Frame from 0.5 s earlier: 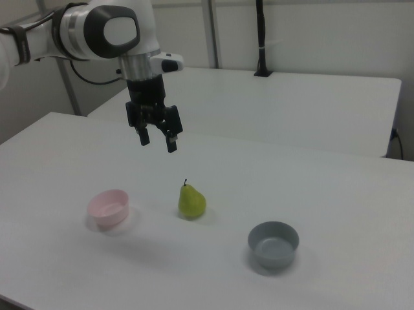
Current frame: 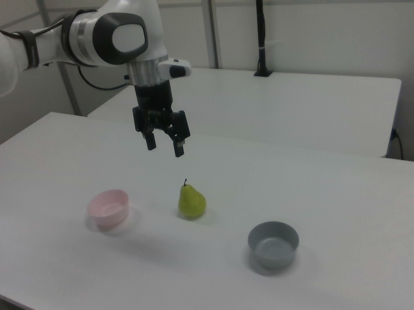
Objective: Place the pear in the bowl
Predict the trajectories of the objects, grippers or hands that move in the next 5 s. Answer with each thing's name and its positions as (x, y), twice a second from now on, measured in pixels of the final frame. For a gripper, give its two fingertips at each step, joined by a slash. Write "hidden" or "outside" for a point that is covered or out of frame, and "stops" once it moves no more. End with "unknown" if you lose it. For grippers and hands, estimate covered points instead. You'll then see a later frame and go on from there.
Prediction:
green pear: (191, 201) (191, 201) (191, 201) (189, 192) (186, 179) (183, 167) (153, 174) (123, 181) (102, 188) (103, 196) (104, 204)
gripper: (180, 155)/(155, 150) (192, 170)/(165, 166) (207, 192)/(180, 189) (203, 200)/(177, 199) (205, 199)/(184, 199) (193, 167)/(172, 167) (129, 154)/(107, 155) (104, 167)/(82, 169) (115, 189)/(93, 191) (120, 193)/(93, 196) (124, 172)/(96, 175)

